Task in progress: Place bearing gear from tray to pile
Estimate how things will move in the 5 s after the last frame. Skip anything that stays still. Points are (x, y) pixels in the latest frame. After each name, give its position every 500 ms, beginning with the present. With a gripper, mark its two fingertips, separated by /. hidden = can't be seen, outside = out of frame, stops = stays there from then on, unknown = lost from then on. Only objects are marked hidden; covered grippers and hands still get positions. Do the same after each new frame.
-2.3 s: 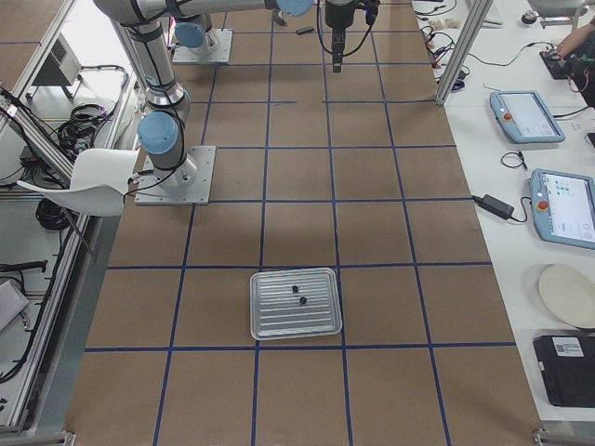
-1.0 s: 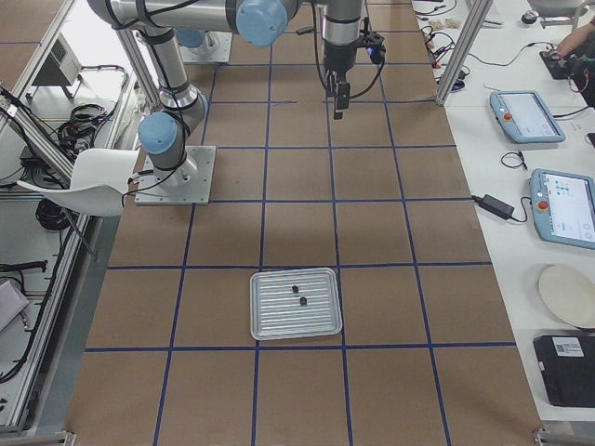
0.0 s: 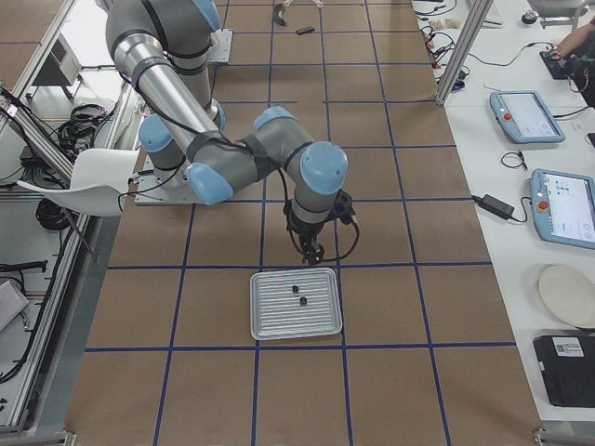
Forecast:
small black bearing gear: (295, 289) (295, 289) (295, 289) (295, 289) (296, 287) (301, 277) (307, 268) (312, 249) (318, 182) (324, 115) (329, 96)
robot's right gripper: (292, 231)/(307, 261) (291, 274)/(304, 301) (289, 275)/(301, 300) (290, 278)/(299, 298) (291, 284)/(296, 294) (292, 285)/(296, 293) (294, 284)/(297, 291) (304, 228)/(306, 235) (317, 148)/(318, 153) (326, 104)/(325, 108) (326, 83)/(324, 87)

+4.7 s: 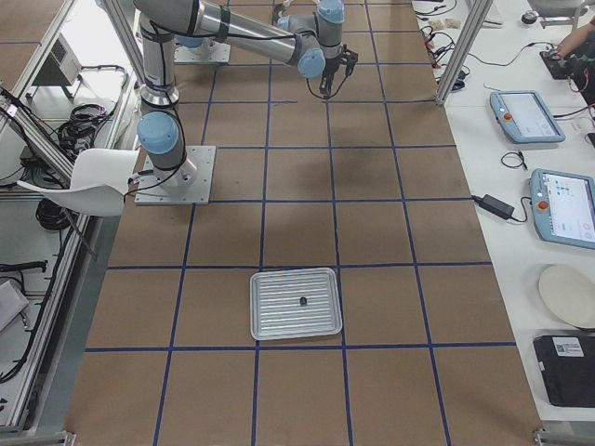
small black bearing gear: (325, 95) (330, 97) (334, 99) hidden hidden (337, 99) (337, 99) (337, 99) (337, 99) (335, 76) (334, 46)
robot's left gripper: outside outside outside outside (334, 38)/(337, 48) (338, 72)/(350, 82) (334, 88)/(350, 97) (334, 96)/(348, 104) (339, 102)/(342, 103) (343, 85)/(345, 87) (339, 43)/(340, 45)
robot's right gripper: (327, 95)/(325, 99) (326, 82)/(324, 86) (333, 77)/(326, 90) (337, 95)/(334, 113) (326, 167)/(332, 191) (314, 246)/(324, 273) (304, 282)/(314, 310) (302, 288)/(312, 312) (302, 293)/(309, 309) stops

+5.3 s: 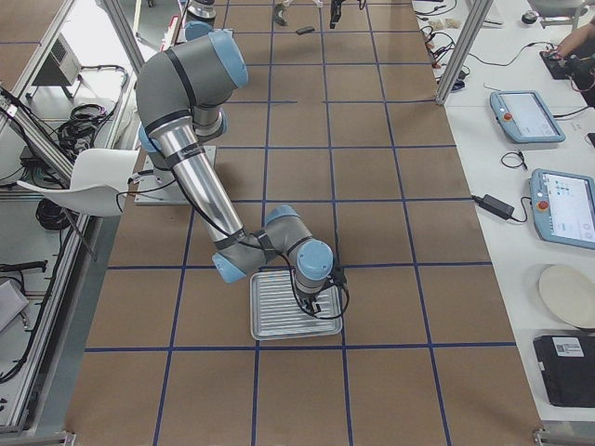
small black bearing gear: (333, 26) (323, 22) (313, 18) (311, 18) (311, 18) (311, 18) (311, 18) (311, 18) hidden hidden hidden
small black bearing gear: (303, 301) (310, 279) (317, 257) (314, 206) (310, 149) (318, 125) (328, 105) (334, 93) stops
robot's left gripper: (330, 27)/(330, 29) (319, 13)/(319, 14) (310, 19)/(310, 21) (314, 11)/(313, 18) outside/(322, 6) outside/(326, 5) (330, 6)/(330, 17) (329, 15)/(330, 26) (330, 32)/(333, 44) (329, 66)/(336, 78) (331, 81)/(339, 94)
robot's right gripper: (303, 297)/(306, 305) (302, 297)/(305, 304) (308, 250)/(309, 258) (313, 186)/(314, 192) (310, 144)/(309, 150) (321, 108)/(318, 112) (330, 88)/(327, 92) (335, 82)/(329, 93) (340, 65)/(334, 82) (317, 51)/(314, 68) (321, 46)/(320, 64)

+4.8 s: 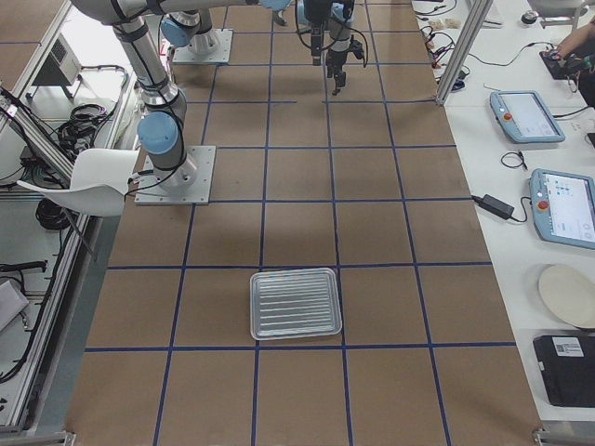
robot's left gripper: (329, 78)/(337, 91) (335, 84)/(342, 97) (334, 86)/(341, 98) (334, 92)/(337, 97) (337, 80)/(339, 84) (339, 34)/(340, 37) (325, 6)/(325, 9) (315, 6)/(314, 8) (315, 13)/(314, 15) (314, 14)/(313, 17) (317, 5)/(315, 12)

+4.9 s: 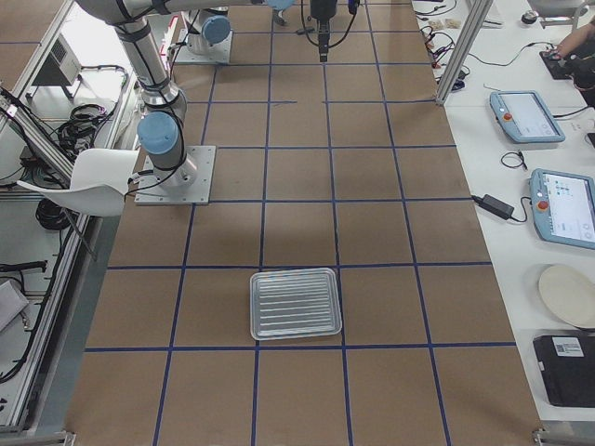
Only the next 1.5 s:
robot's left gripper: (316, 6)/(314, 13) outside/(323, 7) outside/(331, 0) outside

